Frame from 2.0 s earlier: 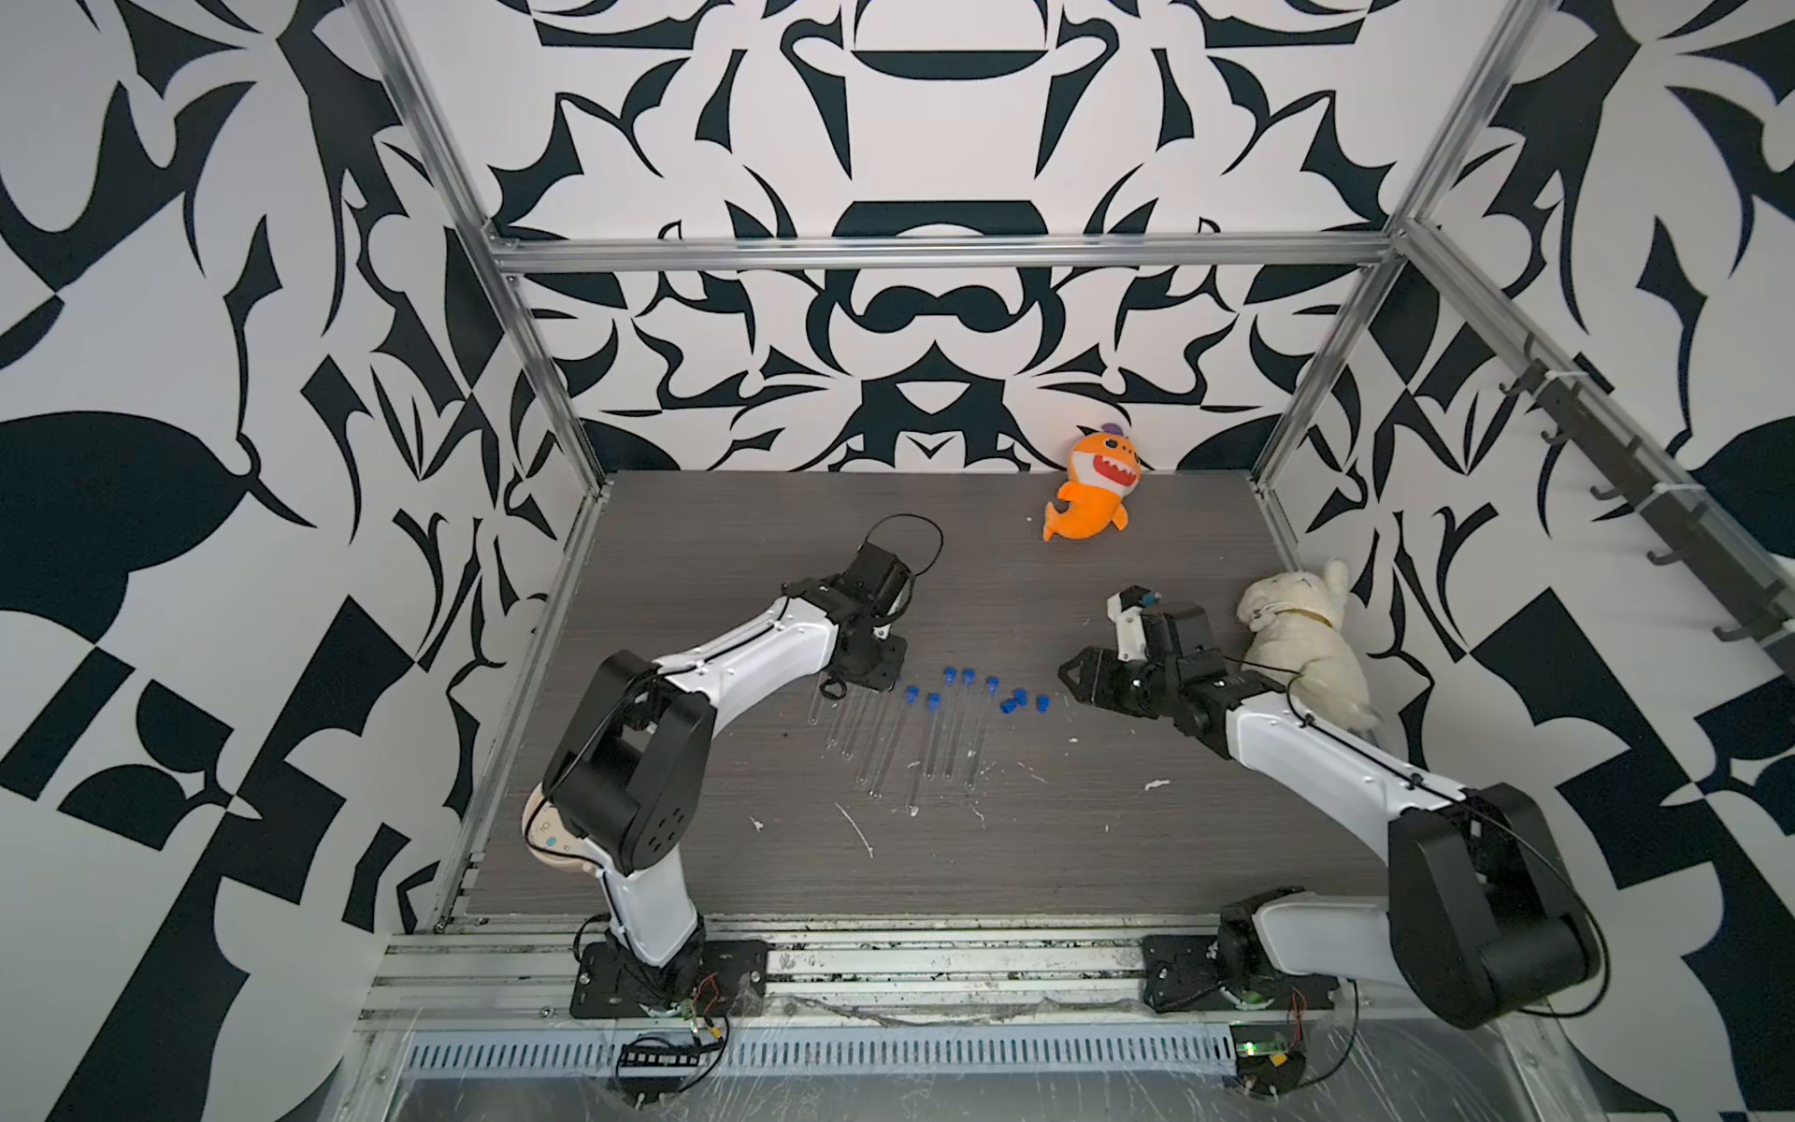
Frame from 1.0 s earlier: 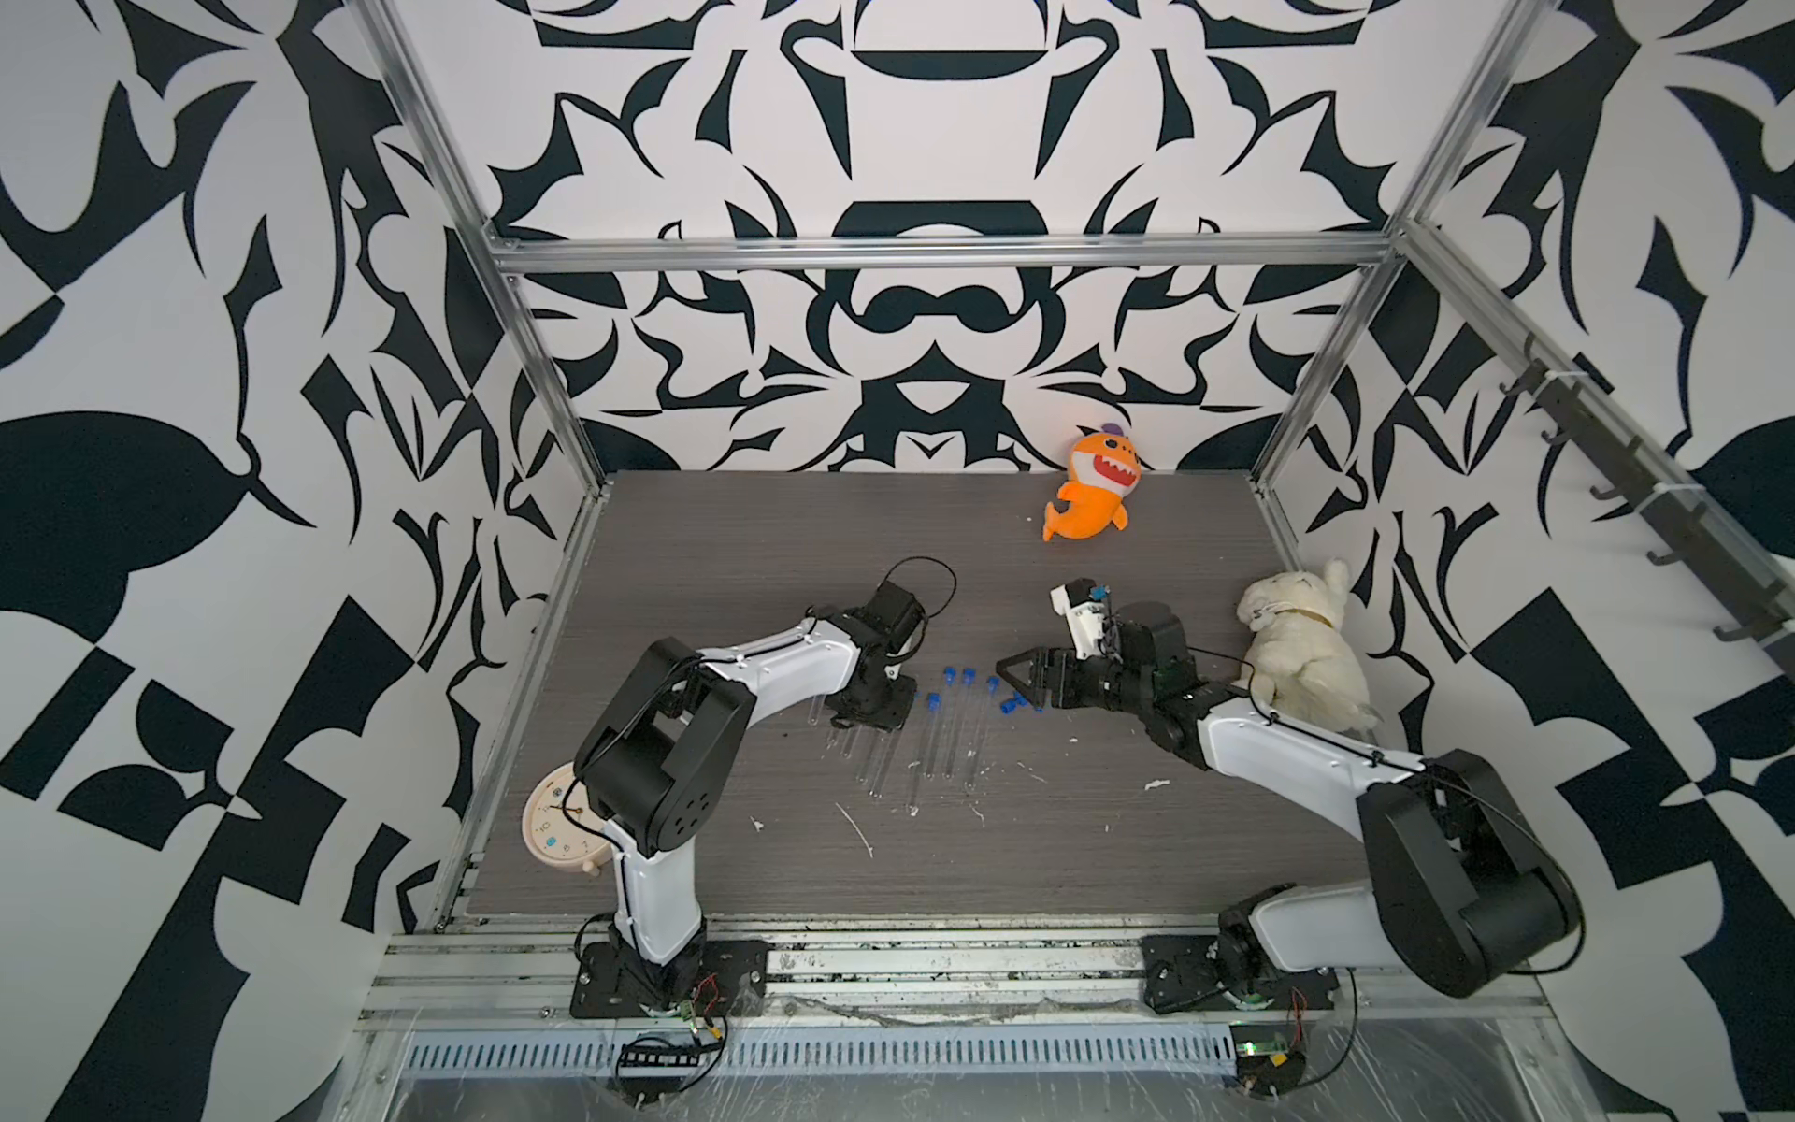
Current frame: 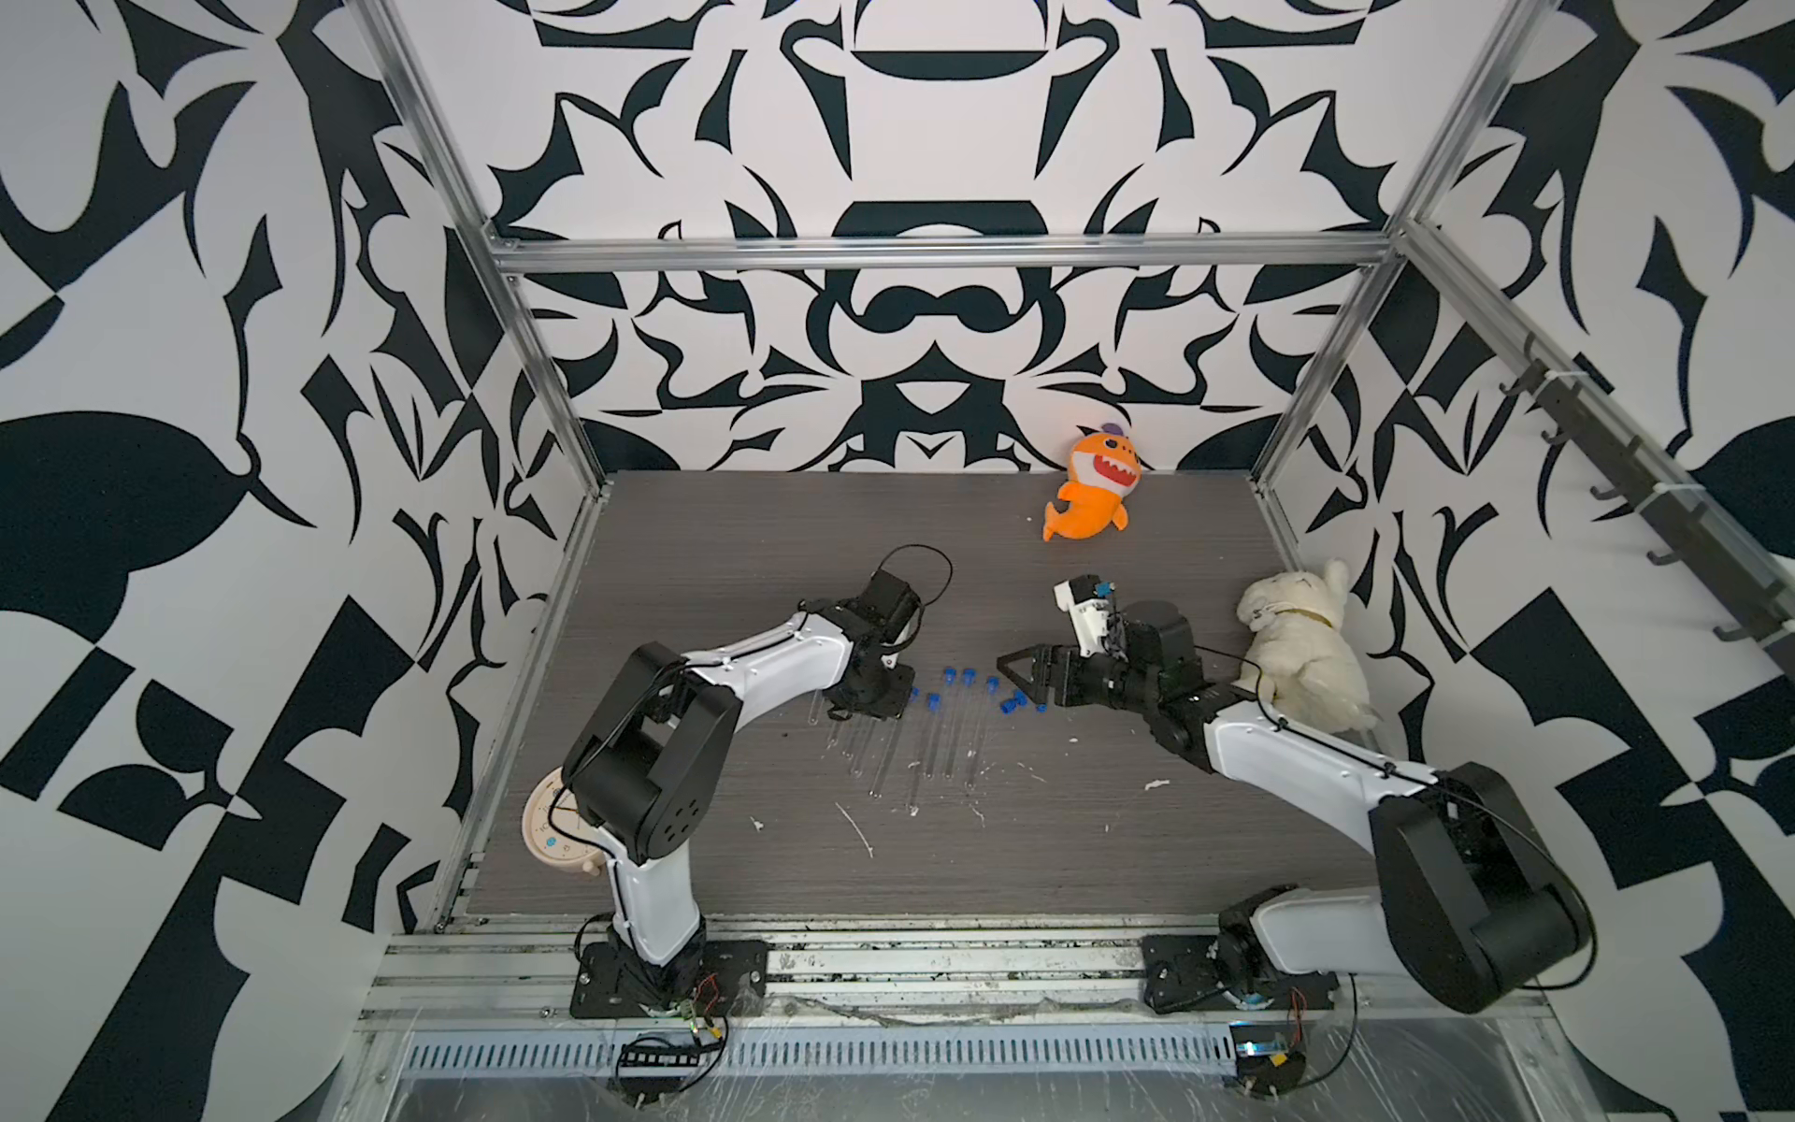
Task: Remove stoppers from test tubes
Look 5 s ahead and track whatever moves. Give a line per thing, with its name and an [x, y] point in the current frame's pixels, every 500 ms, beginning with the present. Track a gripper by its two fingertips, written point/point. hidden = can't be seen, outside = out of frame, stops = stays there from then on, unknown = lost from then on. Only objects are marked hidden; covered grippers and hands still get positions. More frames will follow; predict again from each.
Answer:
clear test tube: [889, 743] [913, 721] [929, 707] stops
blue stopper: [912, 690] [937, 666] [954, 651] [956, 651] hidden hidden hidden hidden hidden hidden hidden
left gripper: [892, 710]/[906, 712] [910, 706]/[924, 709] [924, 705]/[938, 708] stops
right gripper: [996, 659]/[1001, 676] [970, 657]/[976, 676] [954, 653]/[958, 669] [953, 644]/[956, 655] [951, 642]/[954, 651] [949, 641]/[952, 649] [949, 639]/[951, 647] [951, 637]/[954, 645] [955, 636]/[957, 644] stops

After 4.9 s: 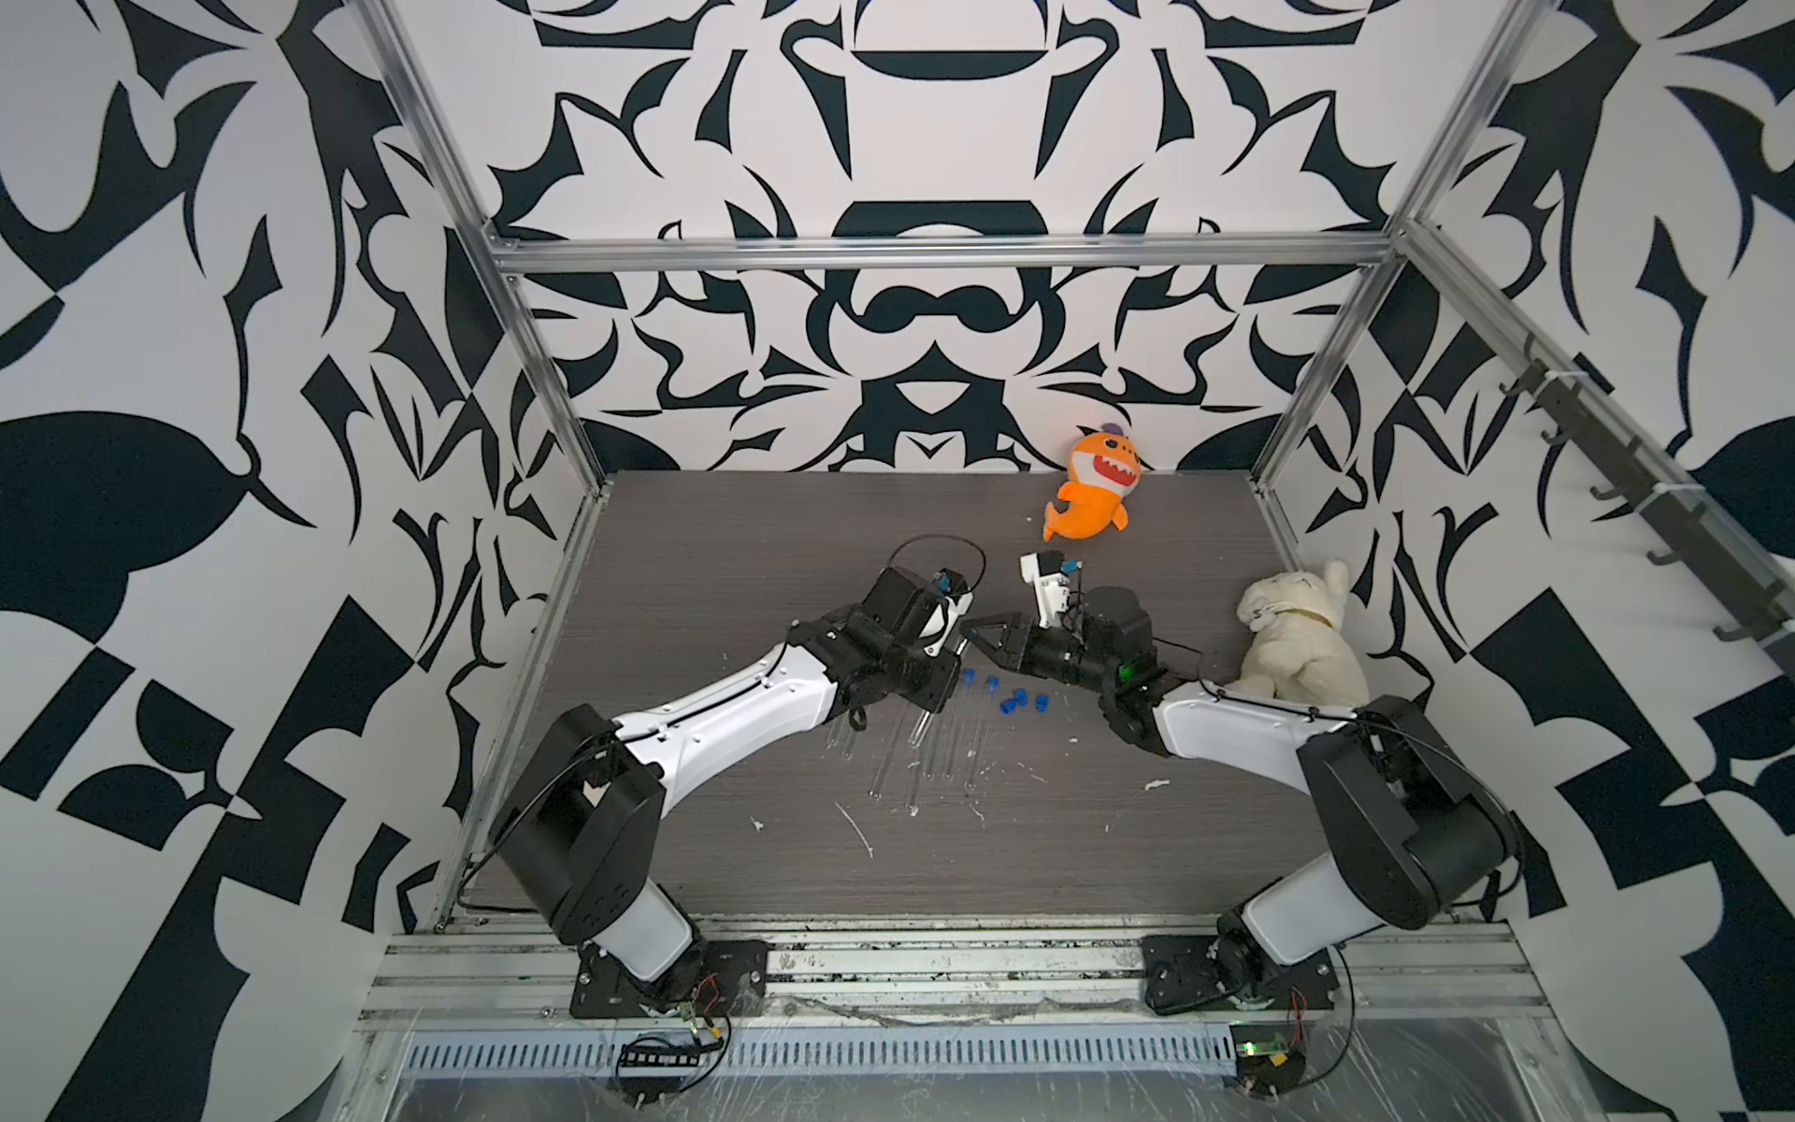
clear test tube: [934, 698] [937, 696] [939, 686] [927, 693] [906, 713] [895, 726] [890, 734] stops
blue stopper: hidden hidden hidden hidden [1063, 592] hidden hidden hidden [1055, 707] [1065, 724] [1090, 742]
left gripper: [928, 701]/[942, 704] [928, 701]/[942, 704] [930, 693]/[944, 696] [921, 698]/[935, 701] [904, 710]/[918, 715] [896, 716]/[910, 721] stops
right gripper: [962, 628]/[965, 637] [968, 626]/[970, 634] [970, 618]/[972, 626] [996, 605]/[999, 614] [1040, 590]/[1041, 600] [1058, 604]/[1059, 615] [1059, 639]/[1060, 649] [1060, 673]/[1062, 682] [1062, 677]/[1065, 691] [1055, 669]/[1057, 686] [1027, 669]/[1032, 686]

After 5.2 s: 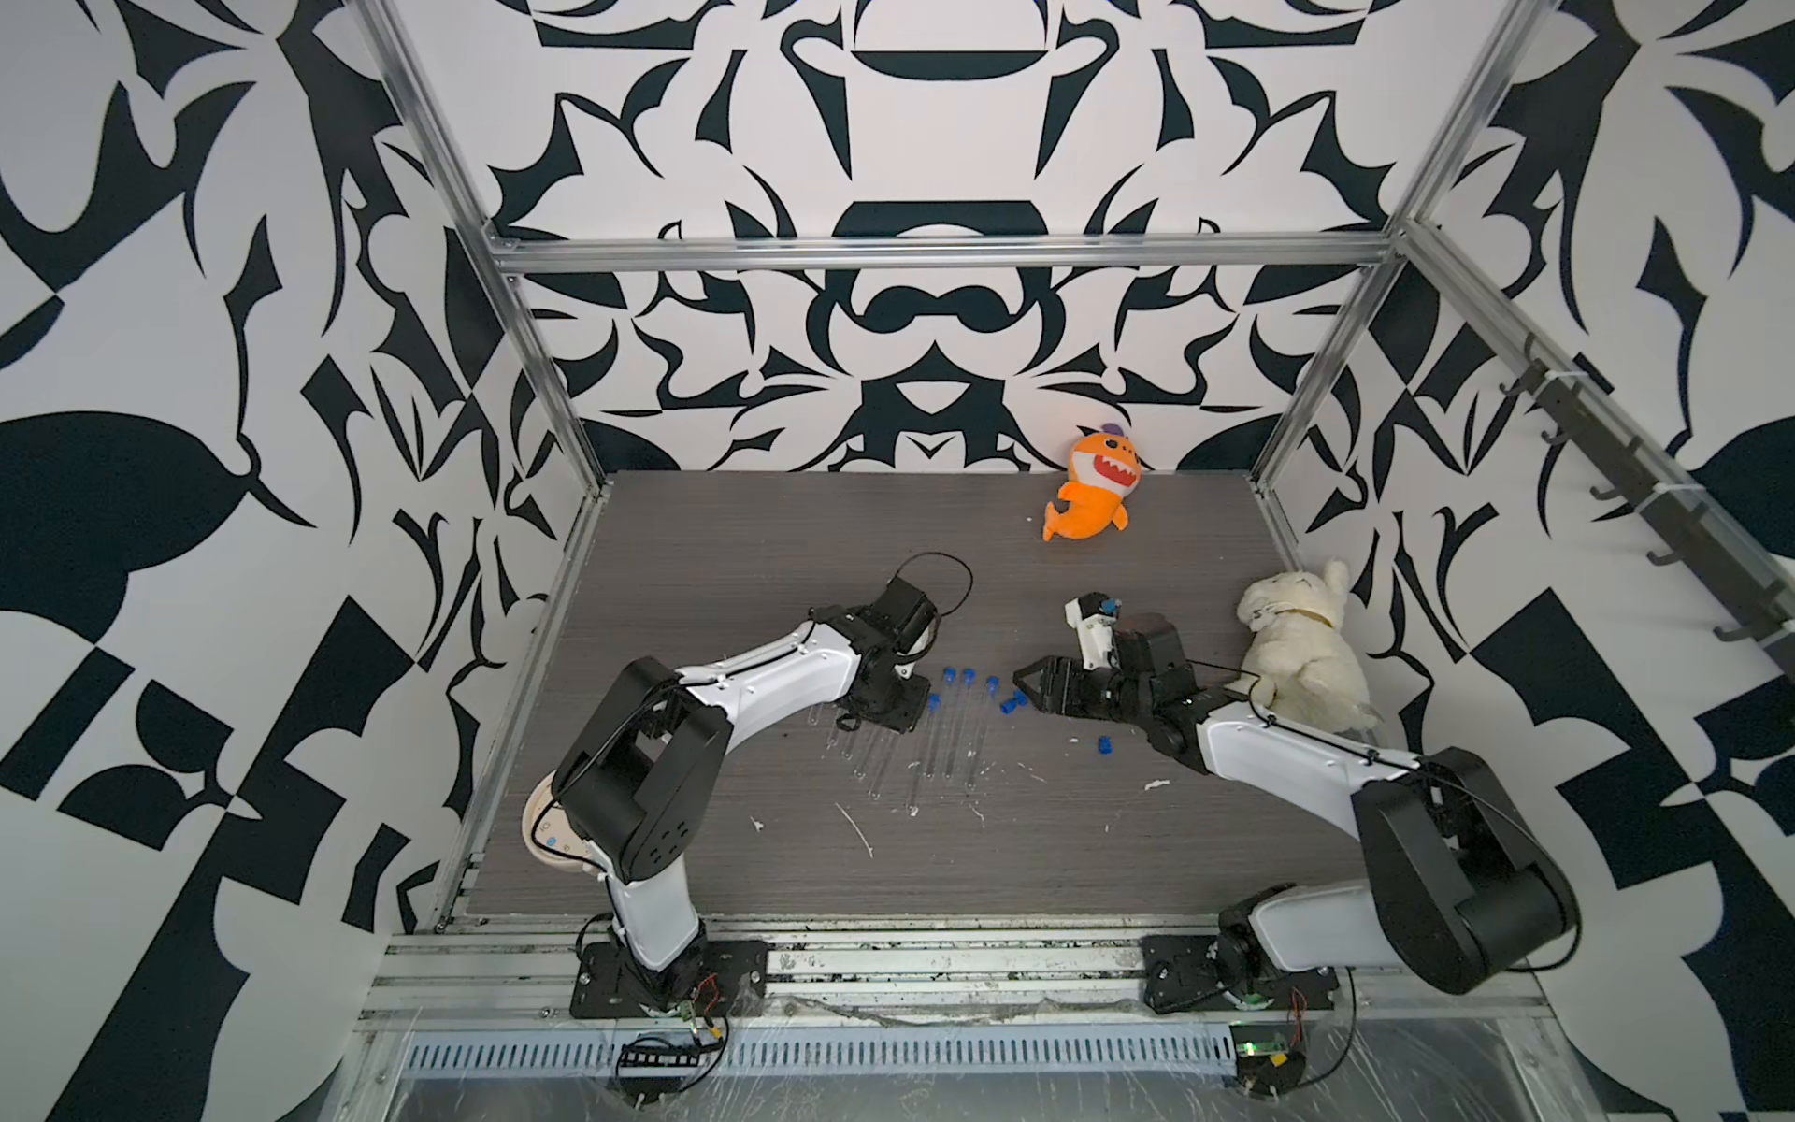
clear test tube: [923, 757] [923, 757] [923, 757] [923, 757] [914, 739] [909, 712] [926, 714] stops
blue stopper: [934, 701] [934, 701] [934, 701] [934, 701] [931, 682] [934, 655] [951, 659] [955, 662] [956, 662] [956, 662] hidden
right gripper: [1013, 670]/[1018, 687] [1011, 663]/[1016, 682] [1012, 657]/[1018, 677] [1017, 653]/[1023, 673] [1012, 652]/[1018, 672] [983, 657]/[988, 677] [955, 659]/[961, 677] [951, 655]/[956, 668] stops

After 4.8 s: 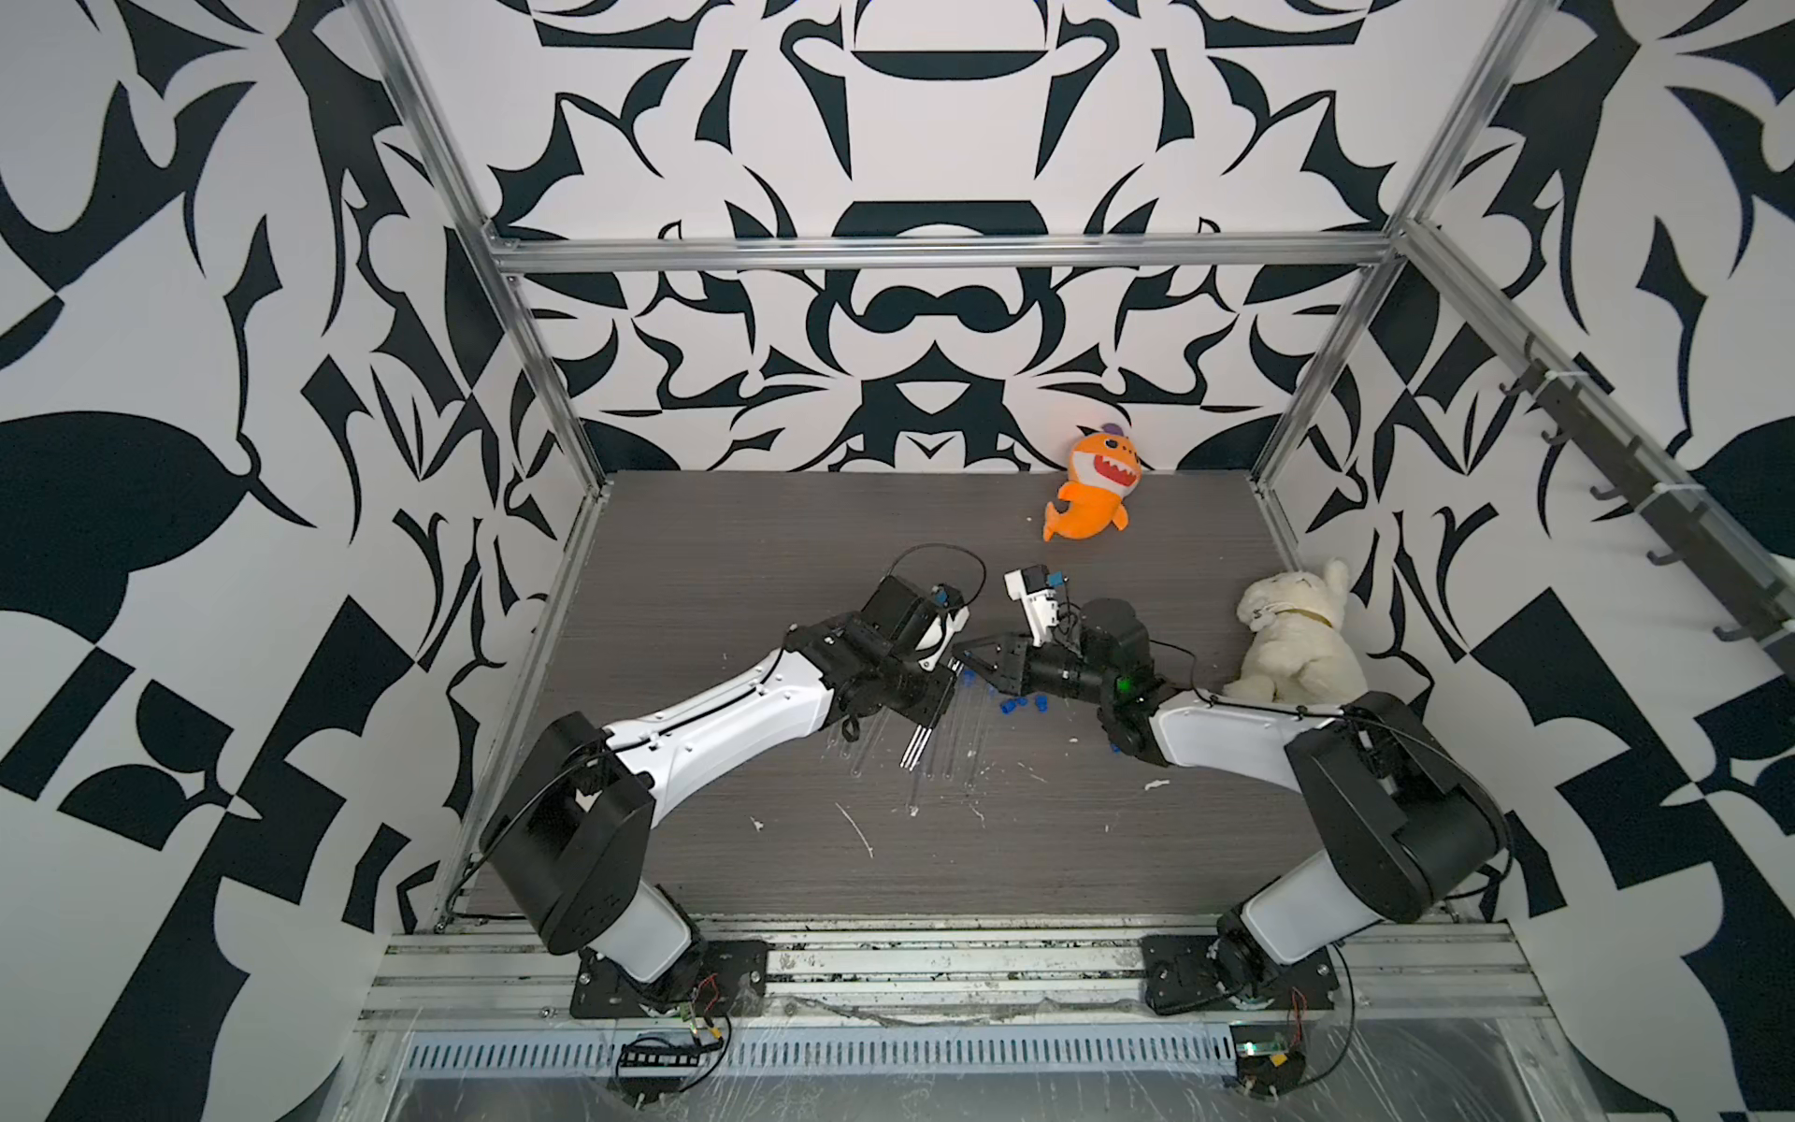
clear test tube: [931, 715] [934, 710] [937, 707] [926, 729] [914, 737] [900, 744] stops
right gripper: [956, 651]/[959, 659] [959, 645]/[962, 654] [962, 642]/[965, 651] [990, 589]/[993, 597] [1025, 617]/[1028, 625] [1055, 674]/[1058, 682] [1056, 687]/[1059, 697] [1052, 677]/[1057, 693] [1044, 663]/[1050, 680] [1030, 657]/[1035, 677] [1028, 654]/[1033, 673]

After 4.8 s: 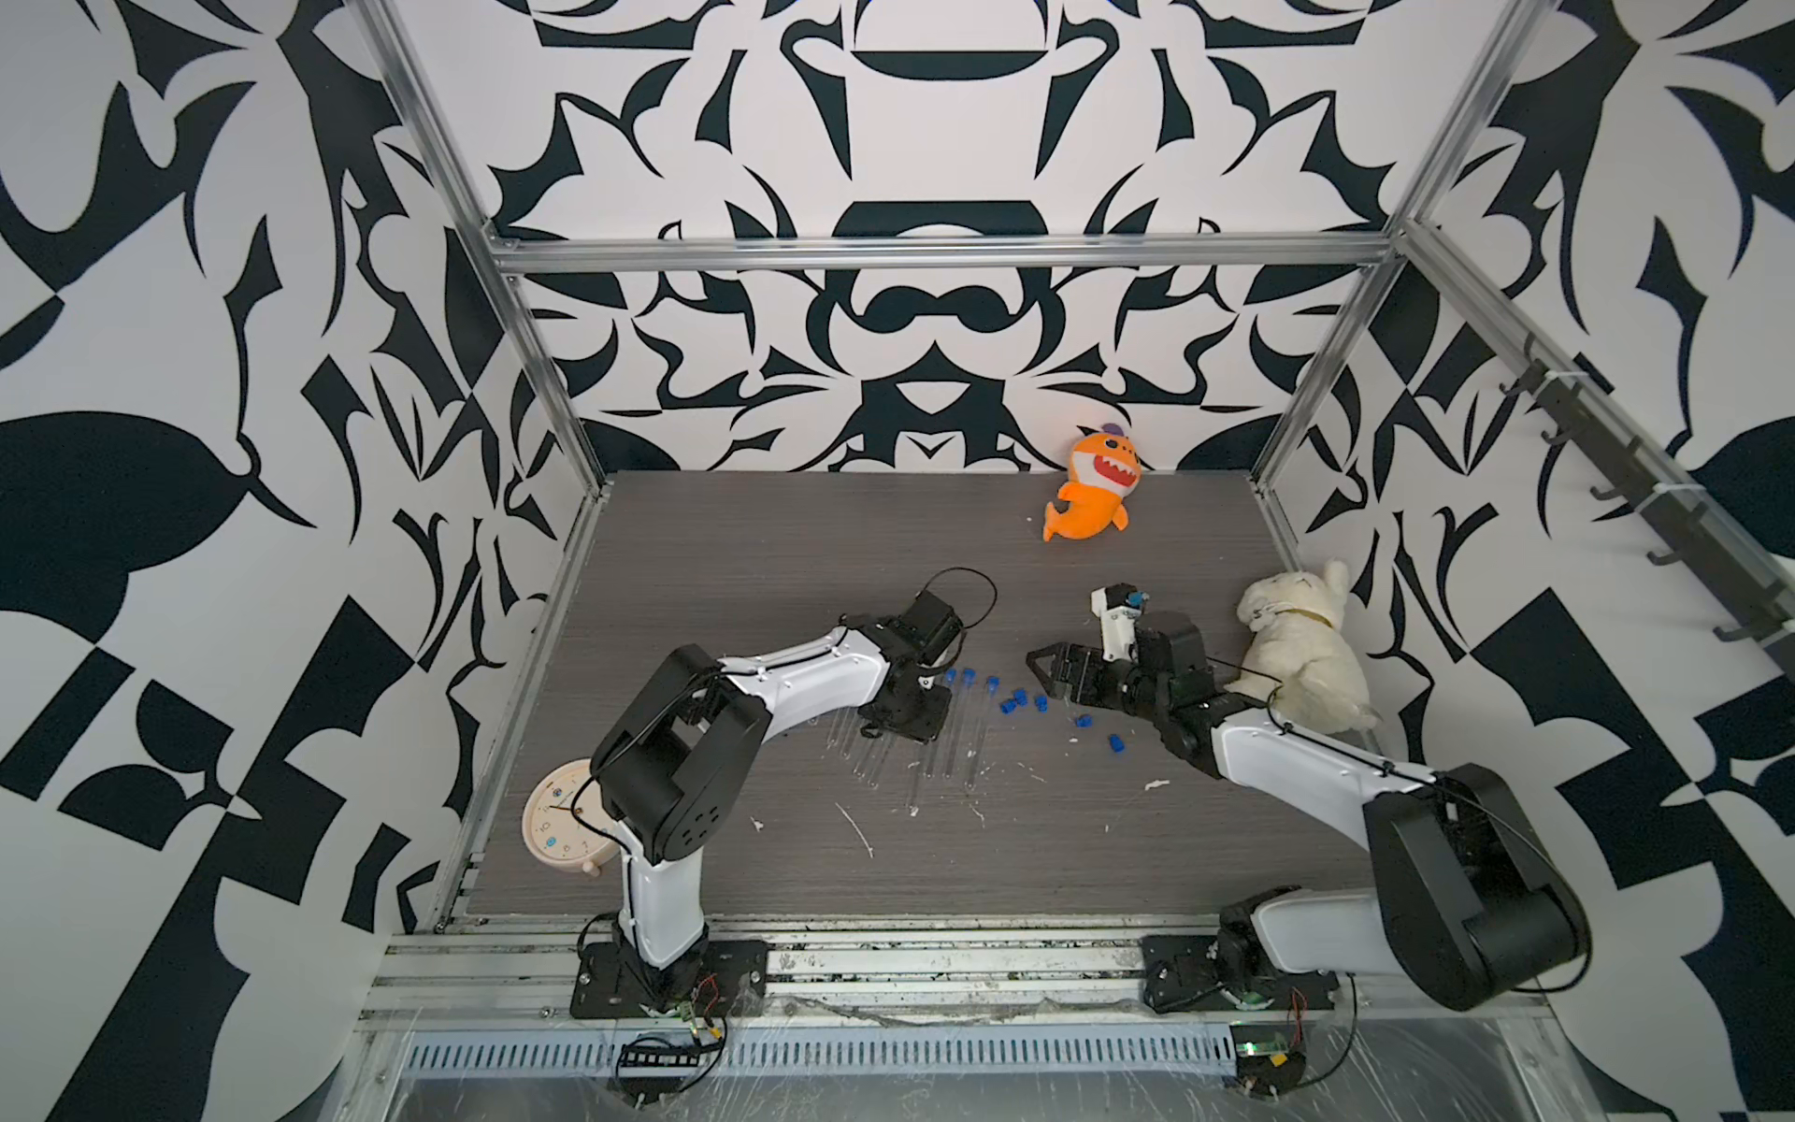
blue stopper: [1083, 721] [1079, 740] [1070, 756] [1038, 760] stops
right gripper: [1027, 654]/[1032, 673] [1030, 654]/[1035, 673] [1033, 654]/[1038, 673] [1036, 652]/[1041, 672] [1034, 649]/[1039, 668] [1011, 652]/[1016, 671] [974, 657]/[980, 677] [956, 656]/[961, 673] stops

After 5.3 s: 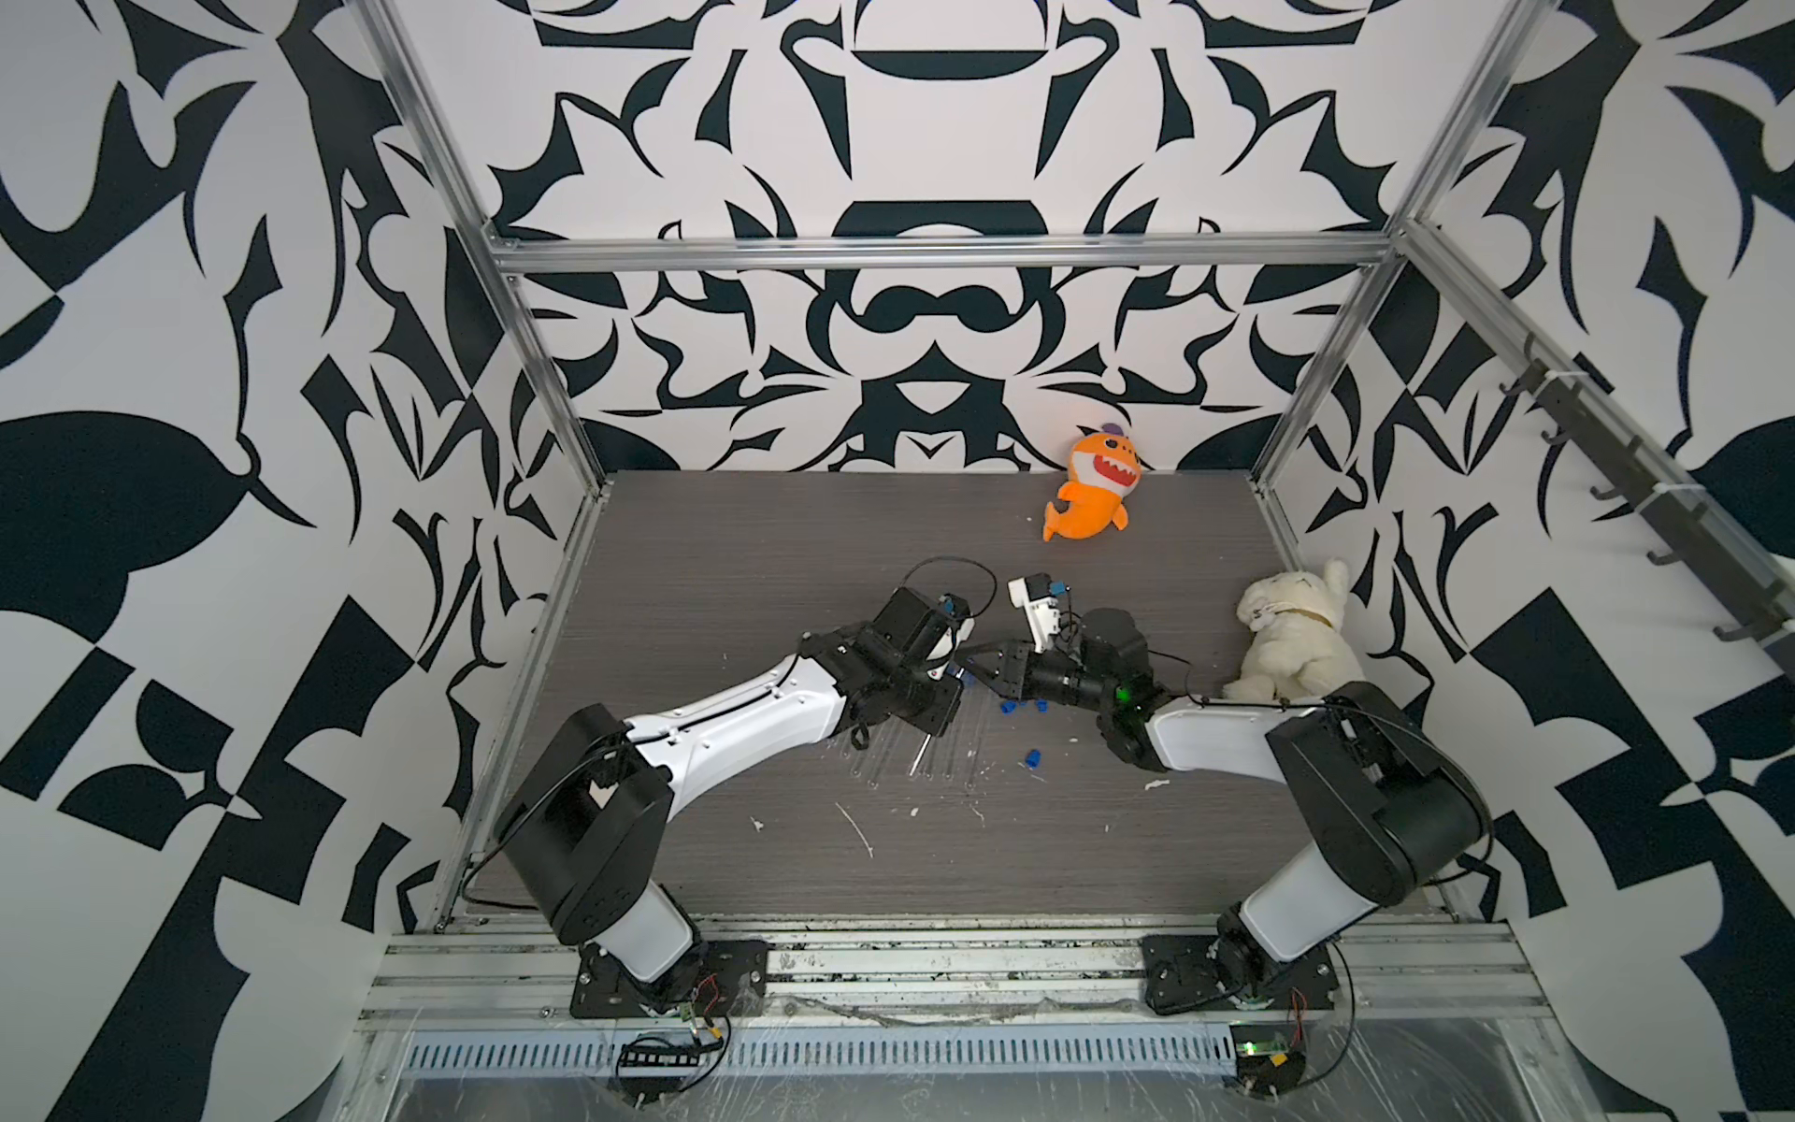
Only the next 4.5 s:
right gripper: [956, 656]/[959, 665] [961, 642]/[964, 651] [976, 614]/[979, 624] [976, 616]/[980, 631] [956, 651]/[961, 671] [949, 660]/[955, 674] [949, 660]/[954, 670] [950, 658]/[954, 667] [953, 652]/[956, 661] [958, 642]/[961, 650]

